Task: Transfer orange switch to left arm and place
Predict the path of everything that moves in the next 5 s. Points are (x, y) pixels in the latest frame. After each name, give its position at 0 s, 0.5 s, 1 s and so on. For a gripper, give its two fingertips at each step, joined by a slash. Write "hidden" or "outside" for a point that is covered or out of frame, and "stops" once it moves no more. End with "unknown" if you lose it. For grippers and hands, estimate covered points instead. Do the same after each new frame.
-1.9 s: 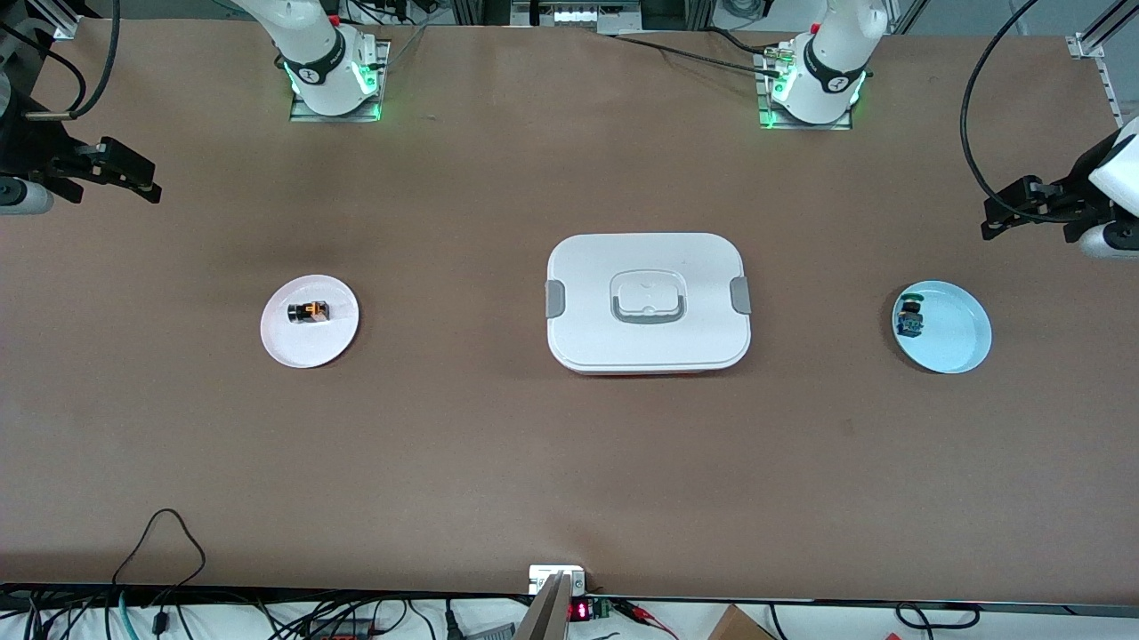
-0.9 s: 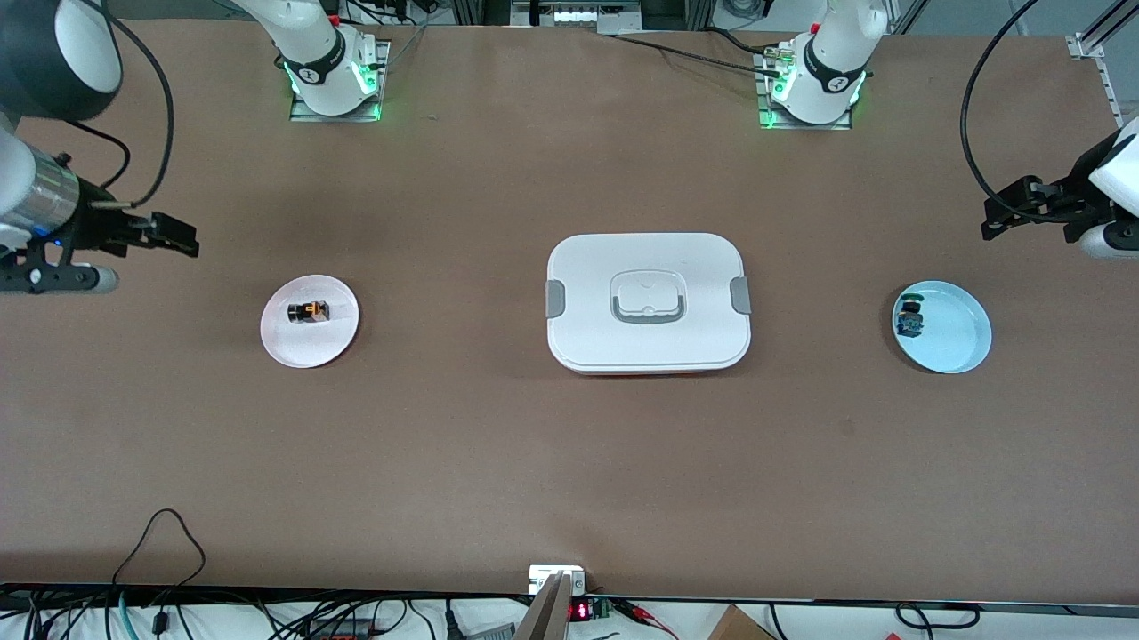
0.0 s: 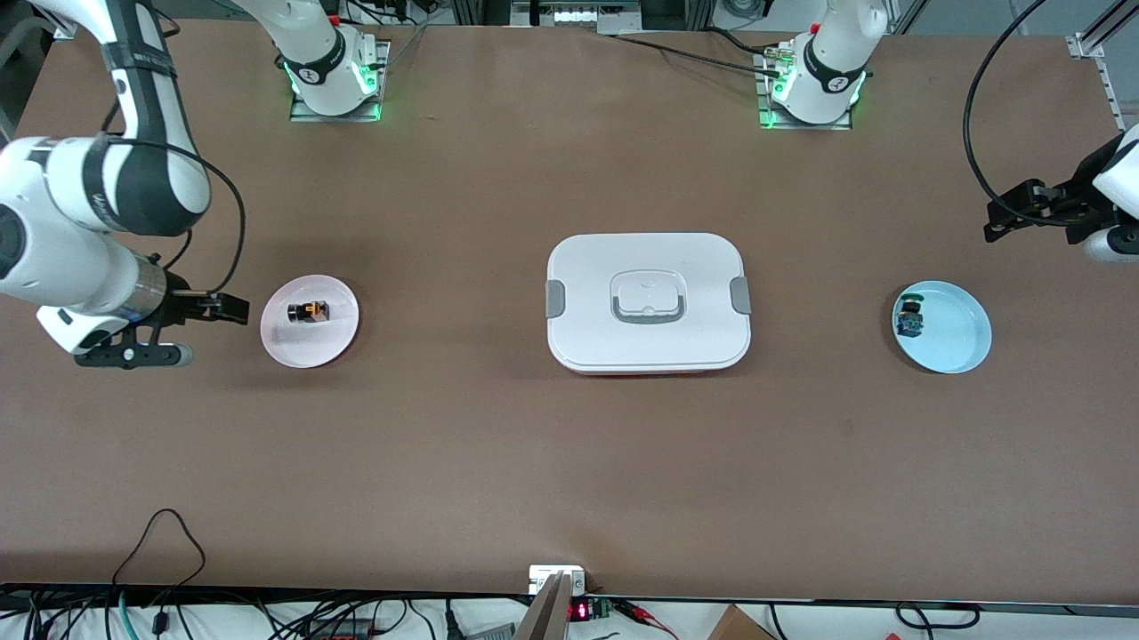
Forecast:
robot's right gripper: (184, 318)/(242, 318) (218, 325)/(270, 324) (250, 326)/(300, 322) (256, 332)/(306, 326) (262, 332)/(312, 325) (268, 333)/(317, 325) (271, 331)/(320, 324) (276, 327)/(324, 321) (284, 321)/(332, 314) (287, 316)/(333, 309) (291, 314)/(327, 309)

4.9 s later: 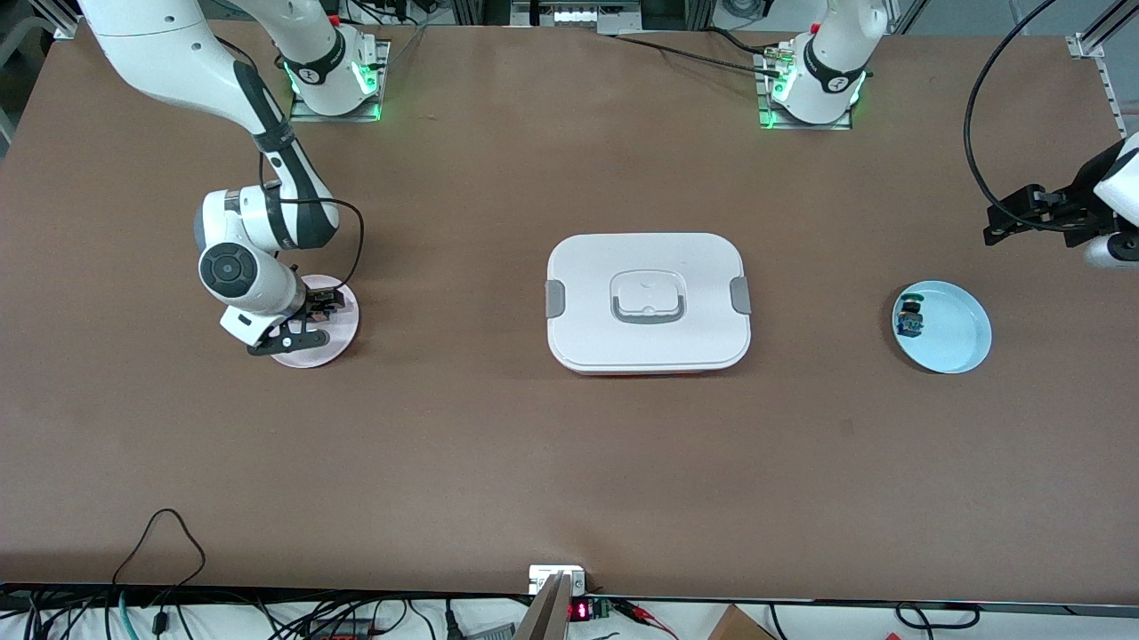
orange and black switch: (308, 311) (308, 311) (300, 319) (330, 320) (368, 320) (453, 292) (552, 256) (622, 242) (648, 229) stops
robot's left gripper: (989, 238)/(1063, 240) (980, 237)/(1055, 241) (968, 243)/(1041, 248) (962, 246)/(1034, 251) (932, 233)/(1001, 243) (923, 189)/(947, 206) (873, 231)/(857, 245) (741, 243)/(736, 249) (683, 215)/(687, 215) (663, 215)/(669, 212) (639, 216)/(644, 213)
robot's right gripper: (287, 314)/(330, 308) (290, 317)/(325, 312) (268, 335)/(307, 327) (272, 340)/(315, 328) (342, 336)/(380, 310) (451, 324)/(475, 280) (560, 286)/(567, 230) (638, 275)/(644, 219) (658, 260)/(664, 202) stops

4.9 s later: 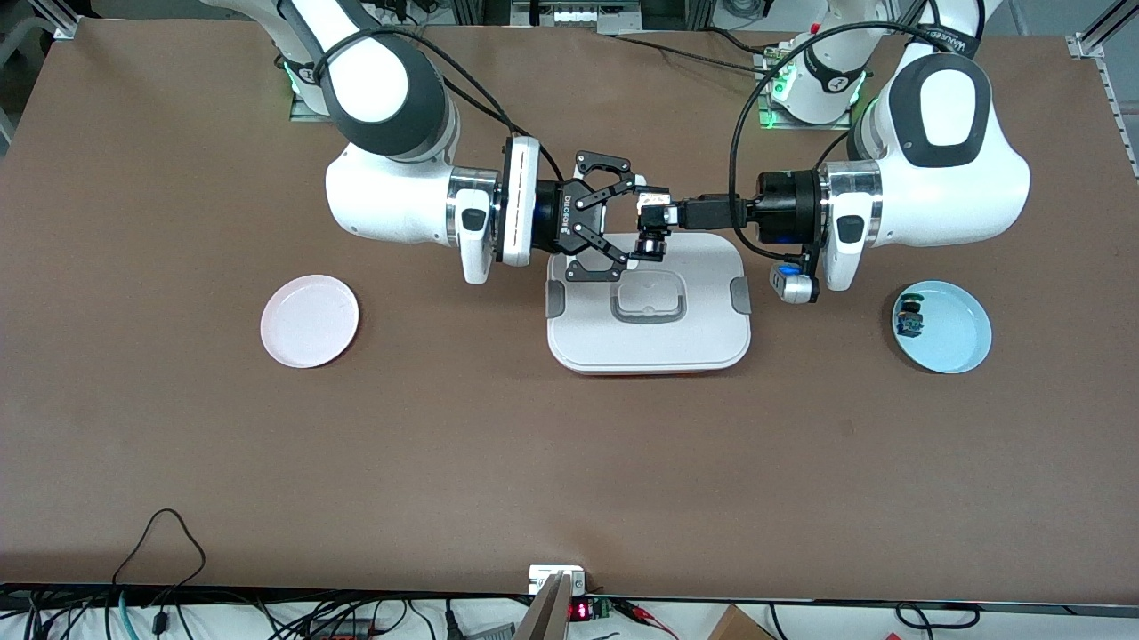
orange and black switch: (651, 226) (653, 226) (659, 229) (690, 232) (782, 242) (907, 259) (964, 289) (966, 313) (965, 316) stops
robot's left gripper: (641, 216)/(648, 213) (639, 217)/(642, 217) (644, 221)/(647, 220) (667, 228)/(669, 227) (767, 234)/(775, 235) (897, 248)/(913, 249) (965, 290)/(982, 290) (957, 310)/(975, 310) (953, 318)/(970, 317) (949, 321)/(982, 319) (980, 345)/(1031, 342)
robot's right gripper: (663, 255)/(668, 197) (663, 256)/(669, 198) (663, 259)/(671, 182) (619, 292)/(629, 214) (536, 313)/(538, 236) (449, 301)/(444, 229) (402, 295)/(411, 237) (332, 284)/(370, 254) (217, 273)/(280, 261) (96, 238)/(167, 238) (112, 225)/(181, 227)

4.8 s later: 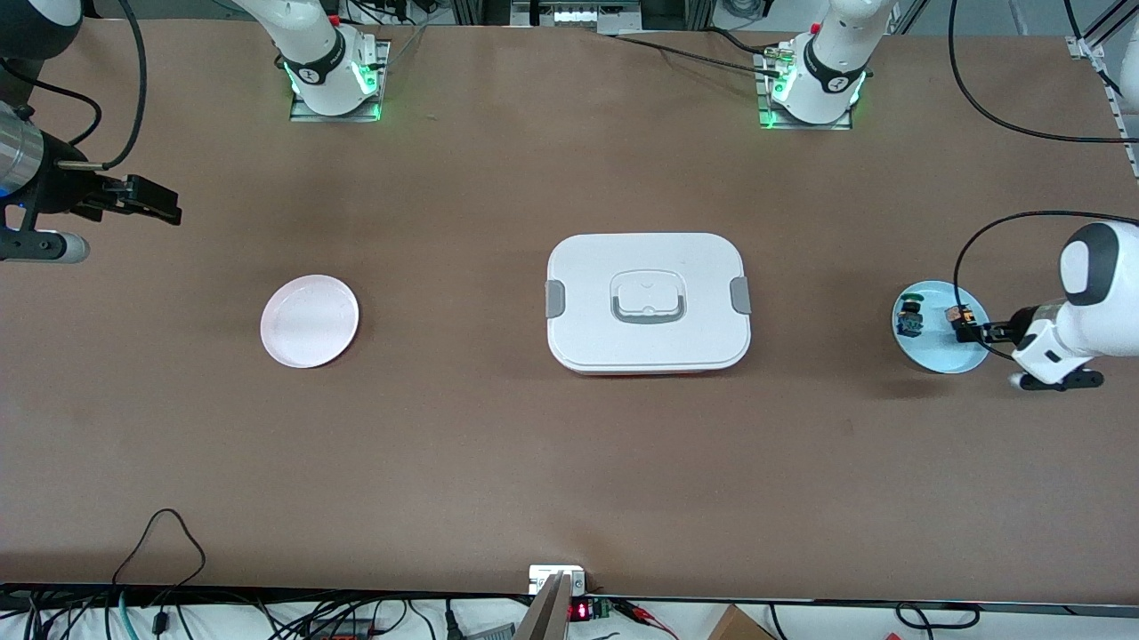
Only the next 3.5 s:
robot's left gripper: (962, 335)/(1010, 332) (1003, 342)/(1061, 341) (1026, 328)/(1092, 335) (960, 276)/(1038, 291) (995, 223)/(1074, 227) (975, 229)/(1046, 232) (978, 221)/(1050, 224) (979, 221)/(1051, 224)
robot's right gripper: (104, 214)/(175, 218) (103, 216)/(172, 219) (94, 211)/(165, 212) (121, 212)/(191, 211) (108, 206)/(181, 205) (81, 194)/(153, 197) (86, 200)/(159, 201) (94, 209)/(165, 209)

